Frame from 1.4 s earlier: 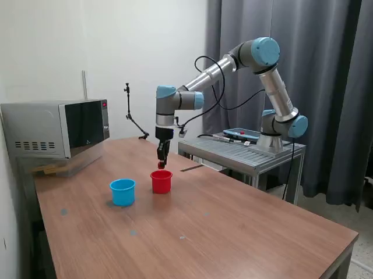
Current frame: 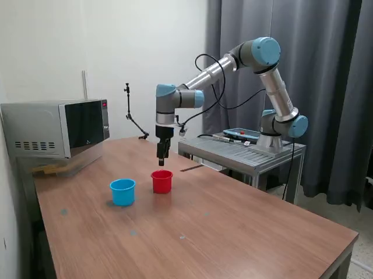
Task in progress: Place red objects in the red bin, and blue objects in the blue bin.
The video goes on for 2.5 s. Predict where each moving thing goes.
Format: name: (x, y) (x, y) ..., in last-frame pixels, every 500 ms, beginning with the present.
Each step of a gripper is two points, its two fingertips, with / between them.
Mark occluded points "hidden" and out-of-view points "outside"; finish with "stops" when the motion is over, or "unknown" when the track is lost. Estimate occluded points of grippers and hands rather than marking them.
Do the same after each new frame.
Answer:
gripper: (166, 157)/(161, 165) (168, 144)/(164, 151) (172, 126)/(171, 131) (180, 109)/(182, 112) (189, 92)/(195, 94) (200, 81)/(210, 82)

